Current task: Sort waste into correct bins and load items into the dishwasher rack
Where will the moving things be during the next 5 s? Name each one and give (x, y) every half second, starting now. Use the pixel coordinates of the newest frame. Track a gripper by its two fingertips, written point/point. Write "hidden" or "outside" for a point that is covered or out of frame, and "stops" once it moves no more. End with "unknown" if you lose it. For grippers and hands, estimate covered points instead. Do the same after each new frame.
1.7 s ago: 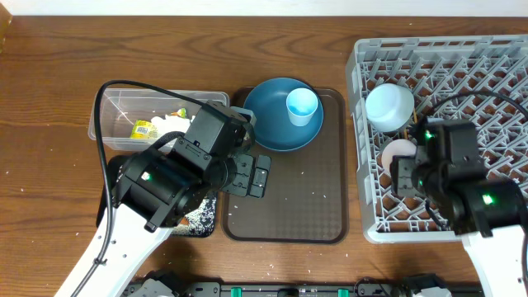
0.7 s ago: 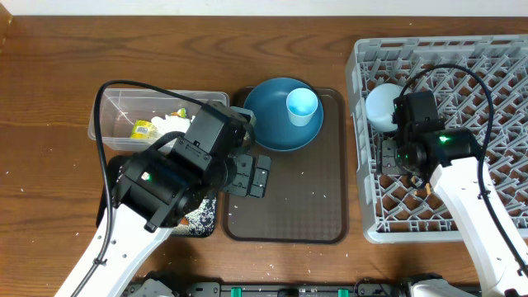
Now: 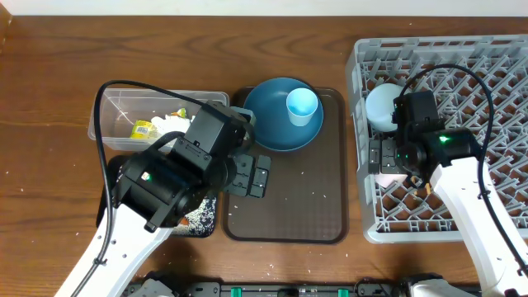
light blue cup: (302, 106) (302, 106) (302, 106) (302, 106) (302, 106) (302, 106) (303, 106) (304, 112) (300, 109) (288, 121) (276, 148)
left gripper: (266, 165)/(262, 188) (266, 165)/(262, 188) (266, 165)/(262, 188) (270, 159)/(266, 183) (285, 135)/(281, 156) (303, 108)/(299, 124) (305, 107)/(301, 120) (301, 113)/(298, 121) (296, 111)/(294, 118) (278, 124)/(276, 131) (258, 149)/(255, 155)

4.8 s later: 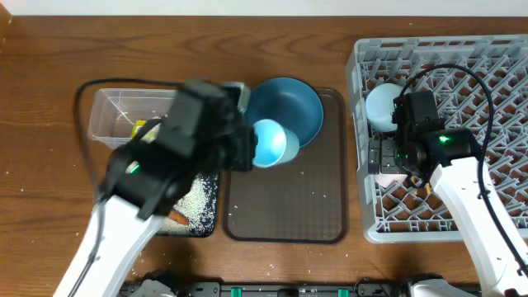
light blue cup: (275, 144) (277, 156) (280, 168) (283, 180) (286, 182) (289, 185) (296, 196) (300, 202) (303, 202) (304, 199) (301, 196)
left gripper: (256, 146)/(253, 152) (260, 154)/(258, 159) (265, 162)/(263, 166) (269, 170)/(268, 173) (271, 171)/(270, 175) (274, 173)/(273, 177) (283, 183)/(282, 187) (288, 187)/(287, 191) stops
right gripper: (373, 144)/(373, 170) (354, 145)/(356, 171) (336, 146)/(339, 172) (317, 148)/(323, 173) (319, 164)/(327, 214) (319, 179)/(330, 249) (307, 177)/(327, 243) (306, 181)/(323, 250) (298, 176)/(314, 235) (304, 177)/(311, 227) (302, 173)/(309, 222)

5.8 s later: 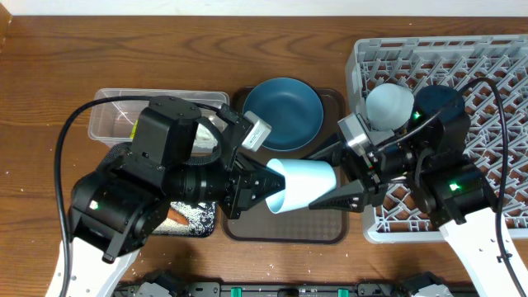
light blue cup: (301, 185) (306, 171) (310, 165) (345, 136) (383, 148) (417, 179) (437, 188) (435, 189) (435, 187) (447, 183) (452, 178)
left gripper: (285, 180)/(285, 186) (283, 186)/(283, 191) (281, 186)/(281, 190) (276, 188)/(276, 192) (272, 187)/(271, 191) (272, 186)/(272, 190) (275, 179)/(274, 184) (274, 170)/(273, 176) (271, 161)/(268, 170) stops
right gripper: (300, 161)/(309, 206) (310, 145)/(315, 191) (315, 137)/(319, 183) (351, 124)/(347, 148) (381, 139)/(377, 148) (416, 164)/(411, 182) (432, 167)/(425, 189) (430, 165)/(423, 187) (430, 162)/(422, 184) (443, 158)/(435, 179) (450, 155)/(442, 175)

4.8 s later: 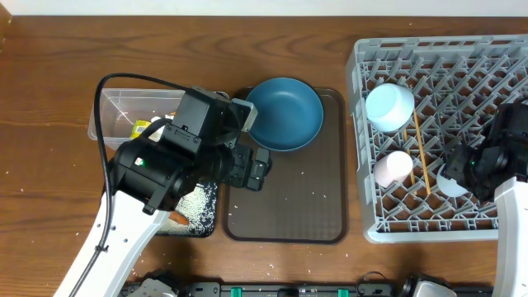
light blue cup: (454, 180) (450, 176) (445, 178) (439, 181) (434, 184) (434, 184) (434, 184) hidden hidden (435, 183) (435, 183)
dark blue bowl: (283, 114) (283, 114) (283, 114) (283, 114) (283, 114) (283, 114) (283, 114) (284, 115) (287, 118) (289, 120) (293, 120)
right gripper: (451, 156)/(443, 177) (448, 153)/(440, 173) (445, 153)/(436, 172) (442, 153)/(433, 171) (439, 153)/(430, 170) (417, 142)/(410, 158) (360, 132)/(360, 147) (300, 127)/(307, 146) (286, 135)/(292, 150) (271, 144)/(277, 153) (268, 147)/(273, 154)

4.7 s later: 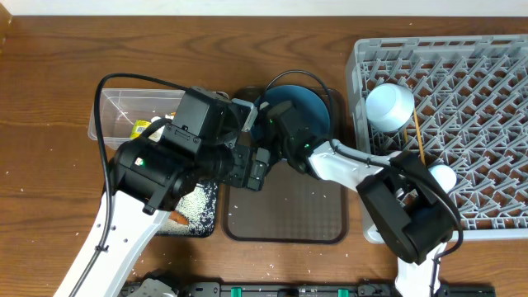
dark blue bowl: (290, 121) (295, 119) (297, 118) (299, 116) (301, 113) (304, 110) (392, 100) (460, 91) (453, 90) (448, 90) (456, 95)
right gripper: (266, 147)/(271, 154) (270, 147)/(275, 154) (270, 146)/(275, 154) (273, 145)/(278, 153) (279, 143)/(284, 151) (285, 142)/(290, 150) (380, 113)/(383, 119) (455, 88)/(456, 93) (451, 85)/(452, 89) (450, 83)/(451, 87) (462, 87)/(463, 91)

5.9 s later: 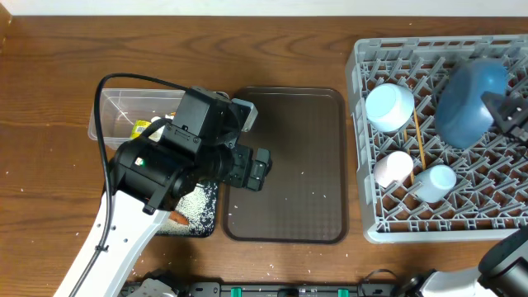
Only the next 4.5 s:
dark blue bowl: (471, 103) (481, 133) (481, 139) (479, 141) stops
right gripper: (483, 94)/(483, 98) outside outside outside (460, 83)/(464, 96) (432, 82)/(434, 96) (434, 80)/(434, 96) (436, 78)/(434, 96) (441, 75)/(437, 95) (455, 70)/(450, 92)

